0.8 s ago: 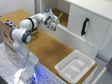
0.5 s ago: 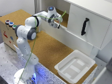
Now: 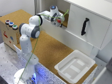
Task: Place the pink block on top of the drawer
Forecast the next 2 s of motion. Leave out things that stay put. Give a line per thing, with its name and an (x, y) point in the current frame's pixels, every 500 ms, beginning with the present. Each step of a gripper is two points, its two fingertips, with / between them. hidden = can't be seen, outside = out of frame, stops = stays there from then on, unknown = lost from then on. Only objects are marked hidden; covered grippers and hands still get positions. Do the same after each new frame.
pinkish-red block: (59, 21) (59, 21) (58, 21) (55, 19) (47, 18)
gripper: (61, 21)/(56, 19) (62, 20)/(57, 19) (60, 20)/(58, 19) (57, 18)/(55, 17) (49, 17)/(48, 17)

